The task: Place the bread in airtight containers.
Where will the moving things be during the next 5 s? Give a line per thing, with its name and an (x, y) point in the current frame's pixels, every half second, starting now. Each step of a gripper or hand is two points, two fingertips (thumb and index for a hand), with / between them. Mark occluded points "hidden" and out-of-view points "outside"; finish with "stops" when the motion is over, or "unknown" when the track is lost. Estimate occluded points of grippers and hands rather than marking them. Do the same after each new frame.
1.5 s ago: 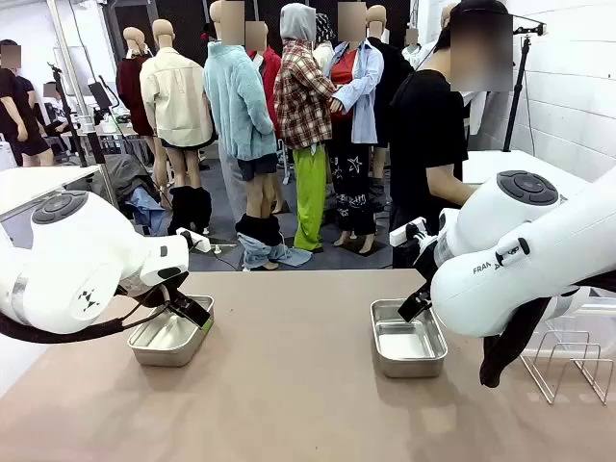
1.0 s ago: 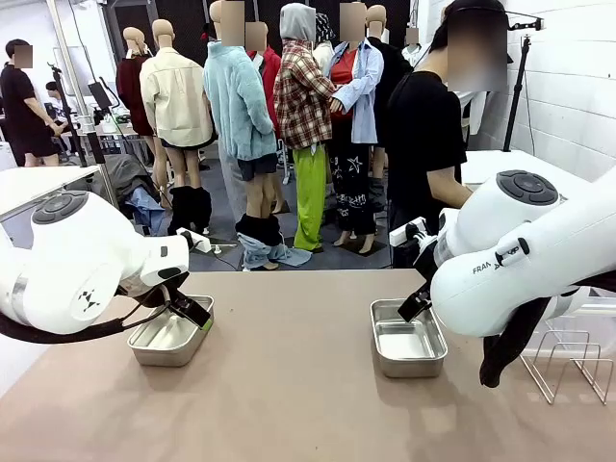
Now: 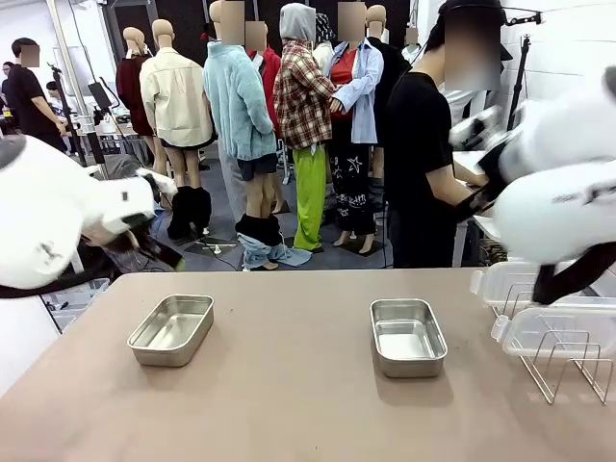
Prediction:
metal baking tray: hidden hidden hidden (526, 199) (496, 199) (458, 197) (398, 203) (341, 216) (328, 230) (324, 241) (312, 248)
metal tongs: hidden hidden hidden (539, 207) (498, 205) (438, 203) (358, 205) (297, 213) (277, 225) (267, 236) (253, 242)
croissant: hidden hidden hidden (521, 196) (492, 194) (453, 193) (388, 199) (330, 213) (315, 227) (310, 238) (298, 244)
croissant: hidden hidden hidden (504, 186) (490, 184) (469, 185) (419, 194) (371, 211) (363, 227) (364, 236) (355, 242)
hand on the left: outside outside outside (535, 213)/(545, 221) (484, 208)/(487, 220) (417, 203)/(412, 214) (339, 201)/(331, 210) (279, 206)/(272, 212) (263, 216)/(255, 222) (254, 228)/(245, 233) (238, 234)/(229, 241)
hand on the right: (480, 182)/(488, 178) (482, 182)/(489, 178) (483, 183)/(491, 179) (484, 183)/(492, 179) (477, 179)/(485, 176) (467, 178)/(478, 178) (429, 188)/(440, 190) (391, 209)/(402, 212) (389, 224)/(401, 229) (394, 229)/(407, 239) (387, 235)/(399, 243)
robot's left gripper: (180, 266)/(148, 250) (97, 250)/(61, 239) (92, 253)/(56, 242) stops
robot's right gripper: (501, 193)/(461, 214) outside outside outside stops

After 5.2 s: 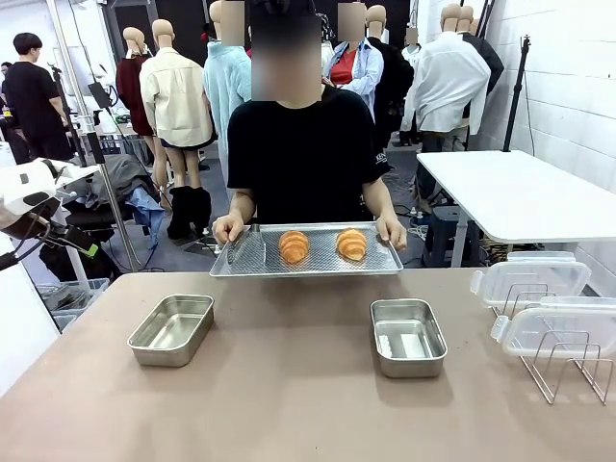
metal baking tray: (307, 250) (301, 251) (311, 246) (326, 240) (333, 238) (336, 235) stops
metal tongs: (247, 244) (240, 244) (250, 238) (266, 231) (275, 228) (279, 226) stops
croissant: (294, 246) (289, 247) (298, 243) (312, 237) (319, 234) (322, 231) stops
croissant: (351, 244) (346, 246) (355, 241) (368, 236) (374, 234) stops
hand on the left: (232, 237)/(222, 244) (229, 235)/(220, 242) (240, 231)/(231, 238) (256, 227)/(247, 233) (263, 225)/(253, 230) stops
hand on the right: (384, 238)/(397, 245) (378, 236)/(392, 247) (386, 230)/(400, 242) (398, 226)/(413, 237) (403, 226)/(418, 236) stops
robot's left gripper: (92, 252)/(56, 242) (92, 252)/(56, 242) (92, 252)/(56, 242) (92, 252)/(56, 242) (92, 252)/(56, 242) (131, 221)/(95, 209) (138, 216)/(101, 205) (129, 225)/(90, 218) (169, 273)/(133, 265) (157, 292)/(121, 285) (163, 294)/(128, 287)
robot's right gripper: outside outside outside outside outside outside outside/(573, 128) (582, 155)/(522, 158) (500, 247)/(450, 252) (483, 281)/(435, 284) (481, 284)/(433, 287)

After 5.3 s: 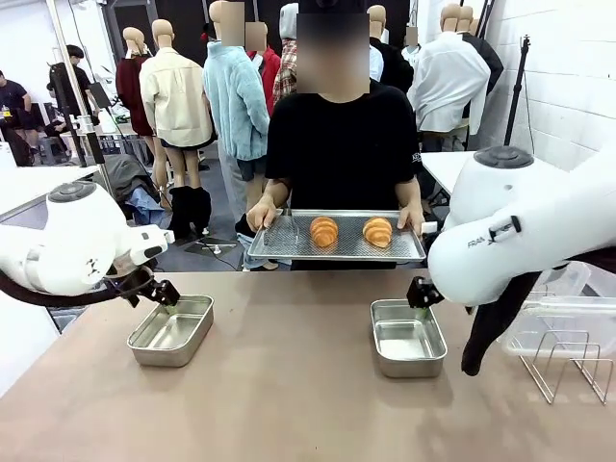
stainless steel container: (171, 330) (171, 330) (171, 330) (169, 330) (166, 331) (166, 331) (166, 331) (164, 314) (163, 291) (162, 269) (162, 271)
stainless steel container: (408, 338) (408, 338) (408, 338) (407, 339) (405, 342) (404, 343) (404, 343) (408, 320) (412, 291) (417, 263) (416, 263)
metal tongs: (280, 226) (280, 226) (280, 226) (280, 226) (280, 226) (280, 225) (280, 224) (280, 224) (279, 225) (279, 225) (292, 223)
hand on the left: (267, 224)/(257, 230) (266, 225)/(256, 231) (266, 225)/(256, 231) (266, 225)/(256, 231) (266, 225)/(256, 231) (266, 224)/(257, 230) (267, 223)/(258, 228) (272, 217)/(260, 223) (280, 211)/(262, 218) (287, 205)/(265, 213) (298, 205)/(278, 214)
robot's left gripper: (172, 312)/(139, 304) (177, 317)/(144, 310) (175, 321)/(147, 315) (167, 322)/(154, 319) (162, 318)/(161, 318) (162, 318)/(161, 318) (162, 318)/(161, 318) (162, 317)/(161, 317) (160, 276)/(158, 276) (155, 261)/(154, 261) (156, 264)/(154, 264)
robot's right gripper: (465, 314)/(420, 317) (453, 334)/(411, 338) (448, 339)/(411, 342) (435, 342)/(419, 343) (427, 343)/(426, 343) (428, 343)/(426, 343) (428, 343)/(426, 343) (427, 342)/(426, 342) (432, 288)/(431, 288) (448, 267)/(446, 267) (447, 267)/(445, 267)

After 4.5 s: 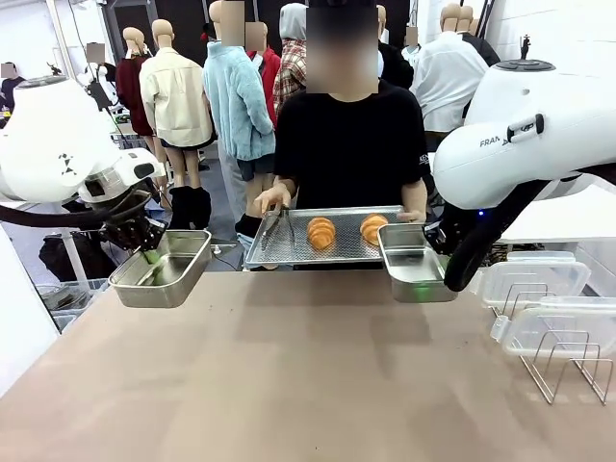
metal baking tray: (335, 236) (334, 238) (333, 241) (336, 242) (342, 240) (348, 239) (350, 237) (343, 236) (332, 237) (321, 238) (321, 239)
metal tongs: (279, 225) (292, 223) (306, 220) (323, 213) (352, 196) (378, 205) (376, 208) (319, 184) (305, 197) (290, 210) (288, 214)
croissant: (321, 233) (321, 235) (321, 238) (336, 231) (372, 208) (401, 228) (409, 266) stops
croissant: (375, 229) (374, 231) (373, 234) (375, 235) (381, 231) (389, 229) (392, 229) (384, 230) (373, 230) (362, 230) (361, 231)
hand on the left: (287, 205)/(265, 213) (298, 205)/(278, 214) (309, 204)/(290, 214) (324, 198)/(310, 208) (345, 181)/(336, 191) (371, 190)/(357, 201) (371, 193)/(354, 208) (318, 182)/(312, 196) (306, 192)/(296, 206) (294, 201)/(280, 217) (295, 205)/(279, 221)
hand on the right: (398, 217)/(414, 227) (398, 218)/(413, 229) (398, 220)/(413, 230) (399, 221)/(414, 231) (401, 218)/(416, 229) (407, 218)/(422, 228) (412, 217)/(426, 227) (405, 219)/(419, 228) (394, 218)/(409, 227) (383, 217)/(398, 226) (384, 218)/(398, 226)

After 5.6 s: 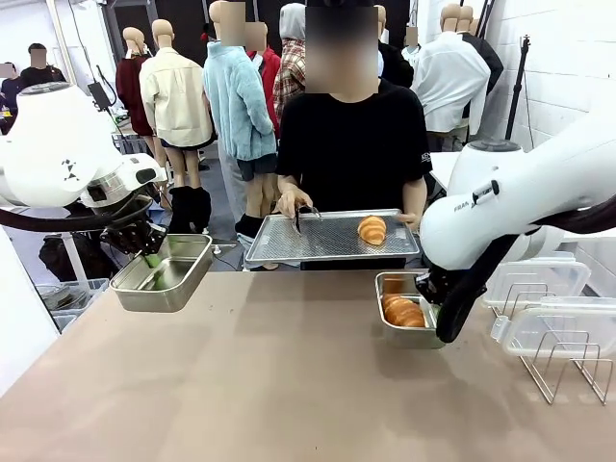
stainless steel container: (411, 310) (409, 317) (406, 324) (404, 329) stops
croissant: (403, 312) (400, 319) (397, 326) (395, 331) stops
croissant: (372, 230) (374, 230) (376, 231) (378, 231) (379, 231) (378, 231) (379, 231) (380, 231) (381, 231) (376, 230) (354, 224)
robot's right gripper: (440, 317)/(438, 317) (434, 336)/(432, 336) (435, 332)/(420, 331) (447, 325)/(410, 323) (450, 325)/(409, 322) (455, 306)/(413, 306) (525, 223)/(479, 231) outside outside/(614, 224) stops

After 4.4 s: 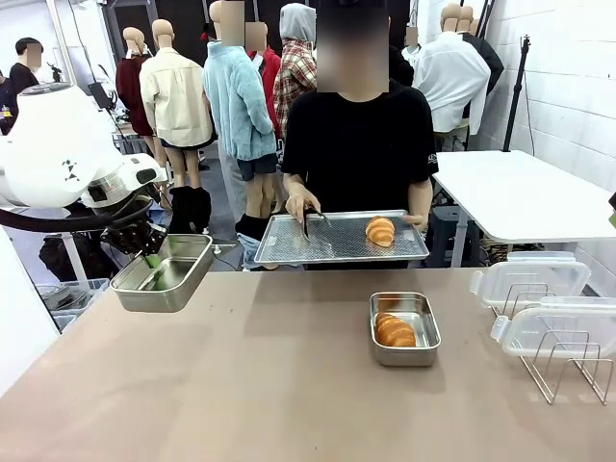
stainless steel container: (163, 273) (163, 273) (163, 273) (163, 273) (163, 273) (163, 273) (163, 273) (163, 273) (163, 273) (163, 273) (163, 288)
metal baking tray: (342, 238) (340, 238) (338, 239) (336, 239) (338, 237) (339, 237) (331, 239) (323, 241) (317, 242) (314, 242) (321, 240)
metal tongs: (313, 220) (312, 213) (311, 206) (274, 194) (196, 195) (198, 220) (230, 221) (262, 222) (282, 224) (284, 224) (299, 227)
croissant: (380, 231) (358, 225) (336, 219) (281, 209) (189, 218) (178, 255) (176, 261) (174, 266) (172, 269) (172, 269) (173, 284)
hand on the left: (320, 210)/(302, 222) (314, 204)/(299, 216) (308, 197)/(296, 210) (277, 187)/(264, 197) (221, 192)/(195, 182) (219, 212)/(192, 208) (242, 211)/(220, 215) (265, 211)/(248, 221) (279, 211)/(265, 226) (281, 212)/(267, 227) (292, 213)/(281, 228)
hand on the right: (404, 218)/(421, 230) (403, 219)/(419, 231) (402, 220)/(418, 232) (400, 220)/(418, 231) (399, 217)/(417, 228) (398, 215)/(414, 226) (390, 218)/(405, 228) (381, 220)/(397, 229) (376, 221)/(391, 230) (375, 220)/(390, 230) (381, 219)/(396, 229)

